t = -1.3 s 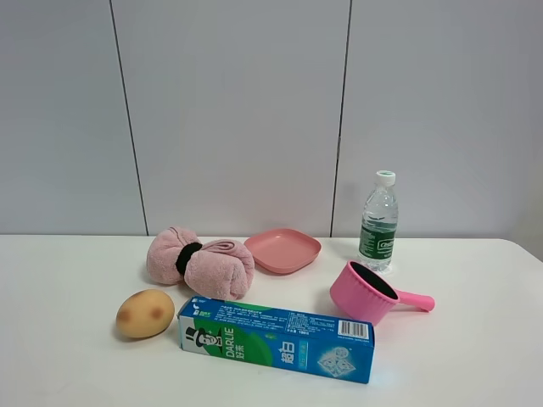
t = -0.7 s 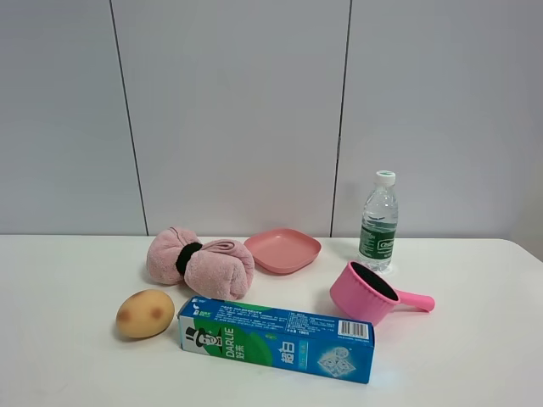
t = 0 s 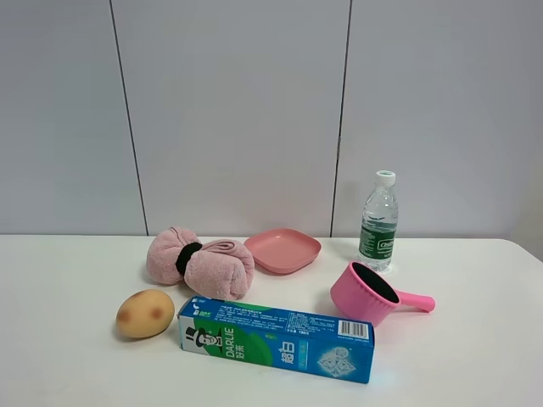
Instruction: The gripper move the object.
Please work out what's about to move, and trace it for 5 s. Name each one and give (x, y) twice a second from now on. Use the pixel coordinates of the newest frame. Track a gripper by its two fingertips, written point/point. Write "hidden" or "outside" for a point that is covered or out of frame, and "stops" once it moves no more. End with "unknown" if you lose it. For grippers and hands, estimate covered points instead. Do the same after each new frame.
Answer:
black robot gripper: outside outside outside outside (493, 172)/(486, 159) (473, 199)/(467, 187) (438, 228)/(433, 217) (417, 241)/(410, 229) (406, 249)/(396, 235) (395, 257)/(382, 242) (392, 247)/(378, 229)

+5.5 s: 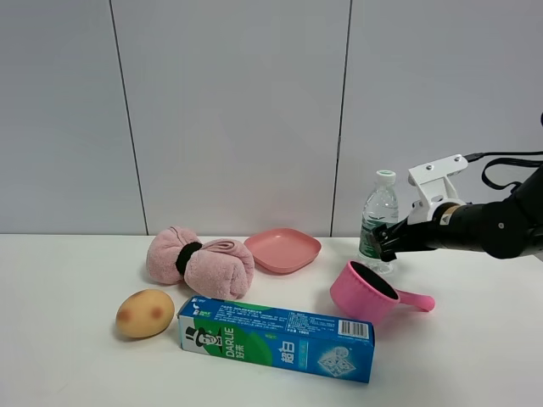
clear water bottle with green label: (378, 224) (378, 224) (378, 224) (378, 224) (378, 223) (379, 216) (372, 179) (306, 151) (266, 206) (266, 234) (269, 250)
black robot gripper: (382, 257)/(372, 236) (377, 260)/(366, 239) (372, 264)/(360, 243) (365, 254)/(353, 232) (360, 250)/(356, 230) (357, 240)/(360, 222) (347, 201)/(351, 187) (282, 177)/(285, 160) (244, 238)/(246, 218) (245, 269)/(244, 248) (248, 288)/(247, 265)

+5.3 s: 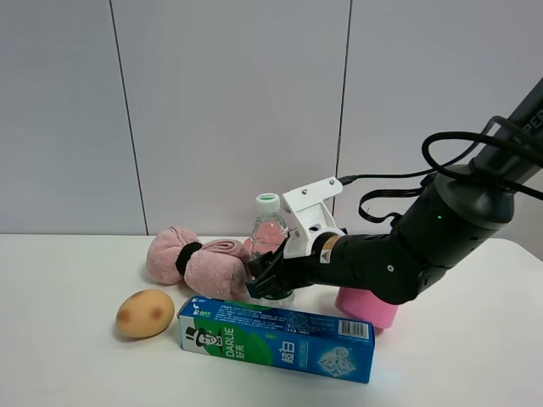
black robot gripper: (249, 291)/(251, 266) (248, 279)/(239, 255) (247, 273)/(235, 249) (261, 195)/(242, 170) (288, 77)/(259, 51) (357, 101)/(331, 83) (432, 160)/(419, 142) outside outside outside outside

